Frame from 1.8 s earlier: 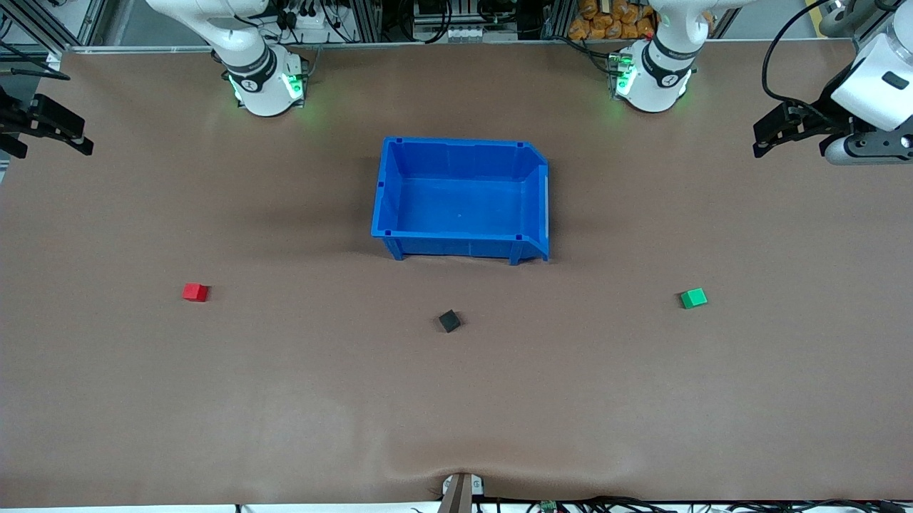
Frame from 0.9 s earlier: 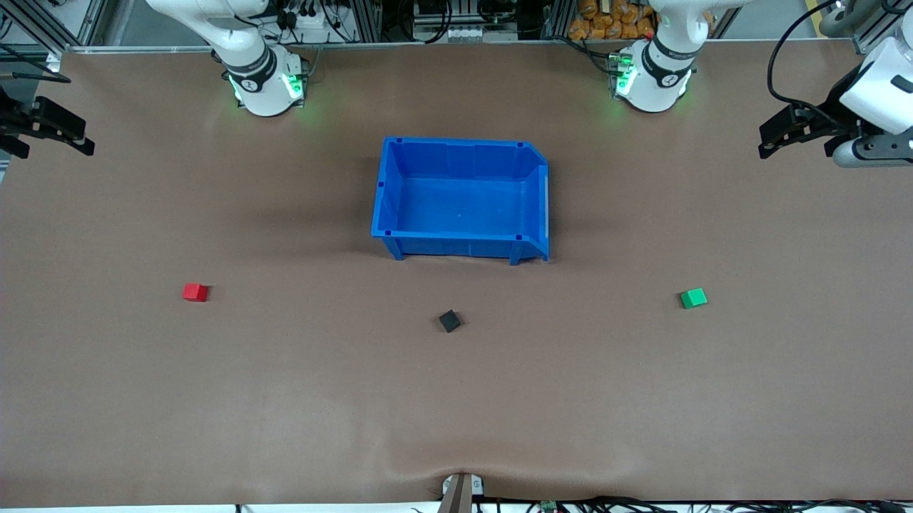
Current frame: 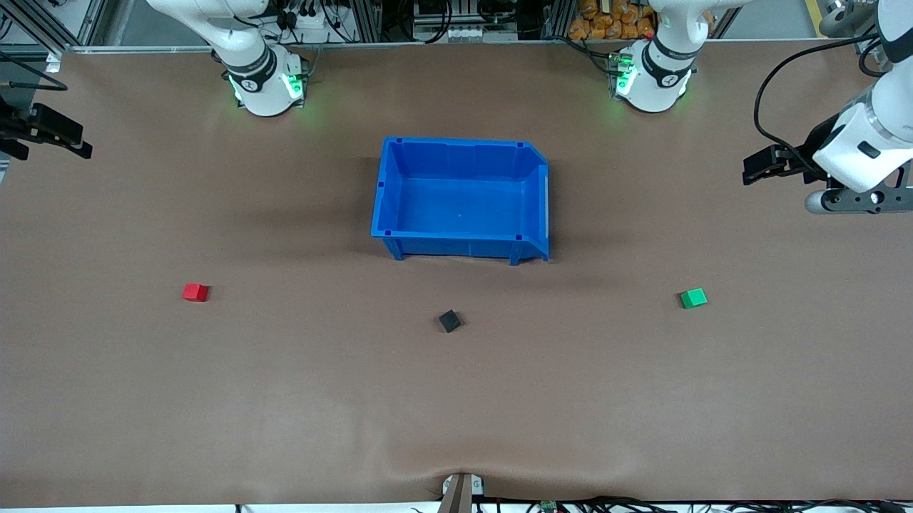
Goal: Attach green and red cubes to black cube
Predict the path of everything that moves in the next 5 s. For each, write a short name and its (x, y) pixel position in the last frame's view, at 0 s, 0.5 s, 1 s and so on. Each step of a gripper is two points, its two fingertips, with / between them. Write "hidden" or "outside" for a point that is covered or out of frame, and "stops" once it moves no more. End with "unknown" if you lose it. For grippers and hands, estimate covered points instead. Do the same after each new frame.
left gripper: (93, 147)/(90, 157) (94, 149)/(91, 159) (96, 155)/(93, 165) (97, 160)/(94, 170) (97, 166)/(94, 176) (101, 176)/(98, 186) (105, 183)/(102, 193) (108, 189)/(106, 199) (112, 195)/(109, 205) (116, 201)/(113, 211) (119, 207)/(116, 217)
right gripper: (743, 174)/(746, 184) (740, 184)/(742, 194) (728, 221)/(730, 231) (716, 259)/(718, 269) (697, 278)/(698, 289) (692, 290)/(695, 300) (689, 294)/(691, 304) stops

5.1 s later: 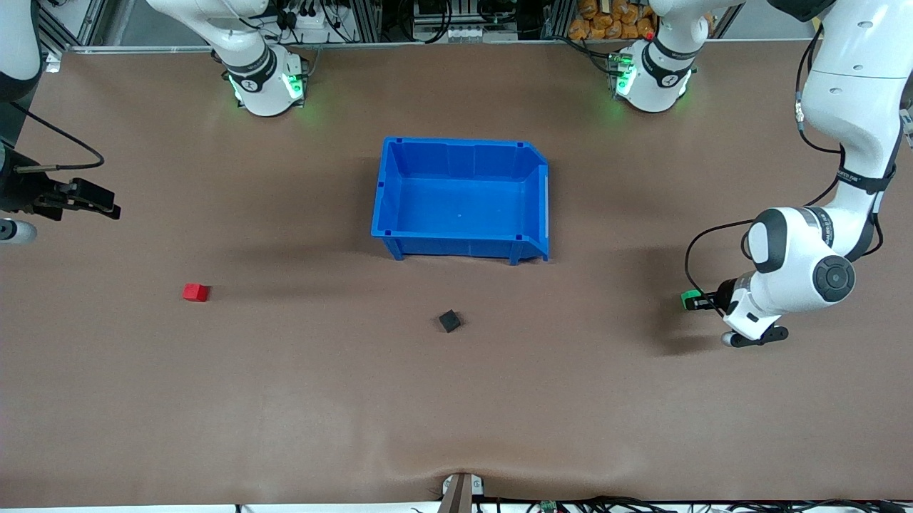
green cube: (693, 299) (673, 305) (639, 308) (593, 308) (540, 307) (498, 309) (481, 312) (473, 313) (465, 311) stops
left gripper: (120, 208)/(117, 218) (122, 214)/(120, 224) (126, 220)/(123, 230) (129, 228)/(127, 238) (132, 233)/(131, 243) (137, 239)/(135, 249) (140, 245)/(139, 255) (142, 251)/(141, 261) (147, 258)/(145, 268) (152, 263)/(150, 273) (157, 267)/(156, 277)
right gripper: (686, 298)/(689, 309) (670, 307)/(677, 319) (637, 313)/(651, 329) (593, 315)/(611, 332) (543, 309)/(552, 328) (504, 304)/(506, 325) (487, 304)/(489, 325) (478, 304)/(482, 324) (468, 301)/(475, 321) stops

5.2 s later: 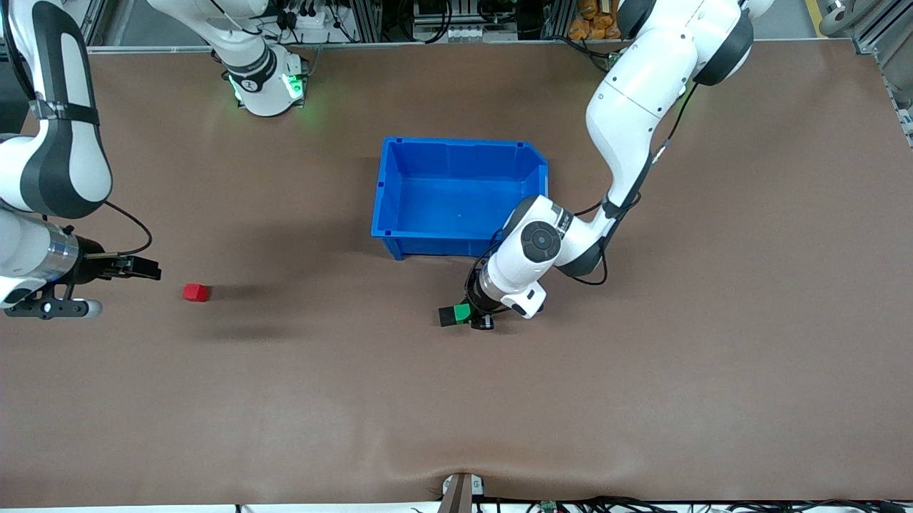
left gripper: (160, 269)/(158, 279) (164, 274)/(164, 284) (171, 281)/(171, 289) (173, 285)/(173, 295) (176, 288)/(176, 298) (179, 290)/(179, 300) (181, 292)/(181, 301) (181, 292)/(181, 301) (184, 294)/(184, 303) (187, 296)/(187, 306) (191, 298)/(191, 308)
right gripper: (466, 304)/(471, 323) (471, 308)/(472, 328) (481, 309)/(479, 331) (495, 328)/(498, 348) (541, 339)/(552, 352) (609, 315)/(620, 329) (667, 285)/(677, 298) (690, 256)/(699, 268) (723, 249)/(728, 264) (751, 233)/(755, 250) (751, 203)/(755, 218)

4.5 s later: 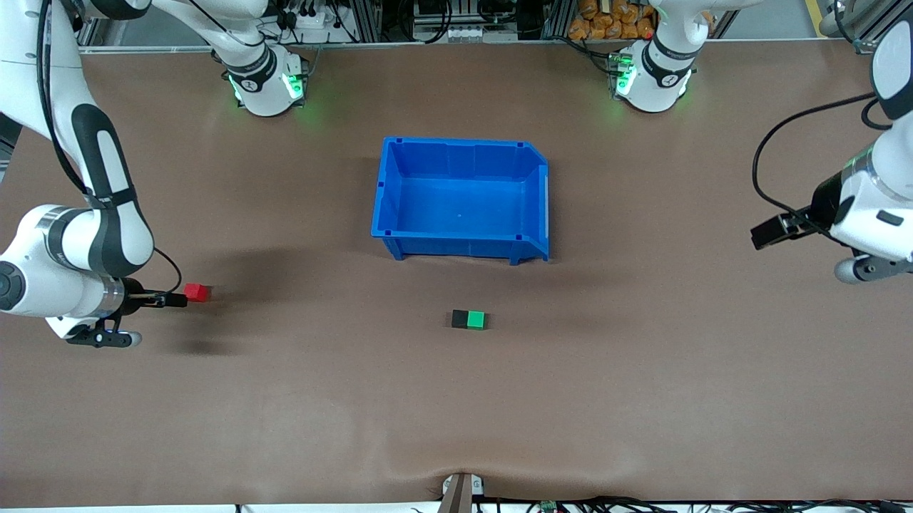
left gripper: (187, 296)/(187, 306) (192, 298)/(192, 308) (196, 299)/(196, 309) (198, 298)/(198, 309) (200, 297)/(200, 308) (201, 296)/(201, 307) (201, 295)/(201, 306) (201, 292)/(203, 305) (197, 290)/(201, 305) (199, 291)/(206, 306) (204, 292)/(213, 307)
right gripper: (752, 232)/(756, 249) (751, 202)/(755, 218) (750, 173)/(755, 186) (756, 157)/(761, 169) (762, 143)/(768, 155) (761, 136)/(766, 147) (749, 137)/(753, 148) (748, 140)/(752, 151) stops

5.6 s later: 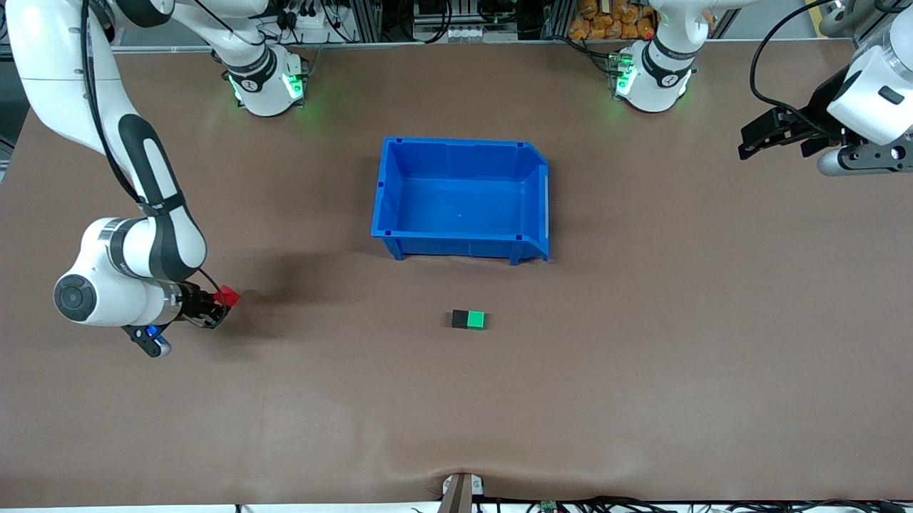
red cube: (227, 298) (236, 300) (247, 302) (265, 306) (285, 310) (301, 313) (318, 315) (329, 316) (342, 319) (359, 317) (371, 319)
left gripper: (220, 294)/(230, 308) (228, 294)/(238, 310) (239, 296)/(248, 312) (257, 298)/(264, 316) (278, 302)/(283, 321) (294, 305)/(298, 325) (311, 306)/(315, 326) (324, 308)/(326, 328) (338, 309)/(339, 331) (355, 307)/(356, 328) (367, 308)/(368, 330)

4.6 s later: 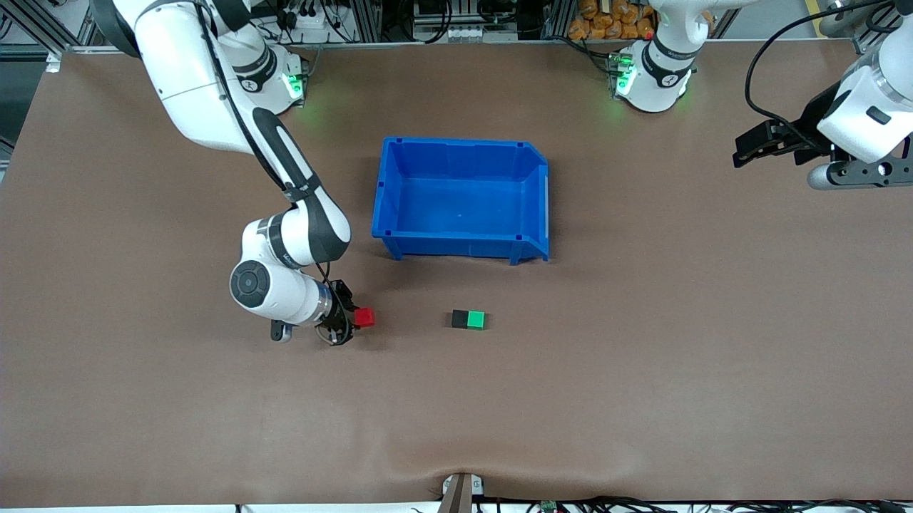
red cube: (362, 316) (372, 320) (390, 322) (398, 323) (409, 322) (418, 321) (428, 320) (435, 319) (437, 319) stops
left gripper: (358, 306)/(359, 328) (369, 309)/(369, 330) (385, 312)/(385, 333) (394, 313)/(394, 333) (405, 312)/(405, 333) (415, 311)/(414, 333) (424, 310)/(424, 331) (431, 309)/(430, 330) (433, 309)/(432, 330) stops

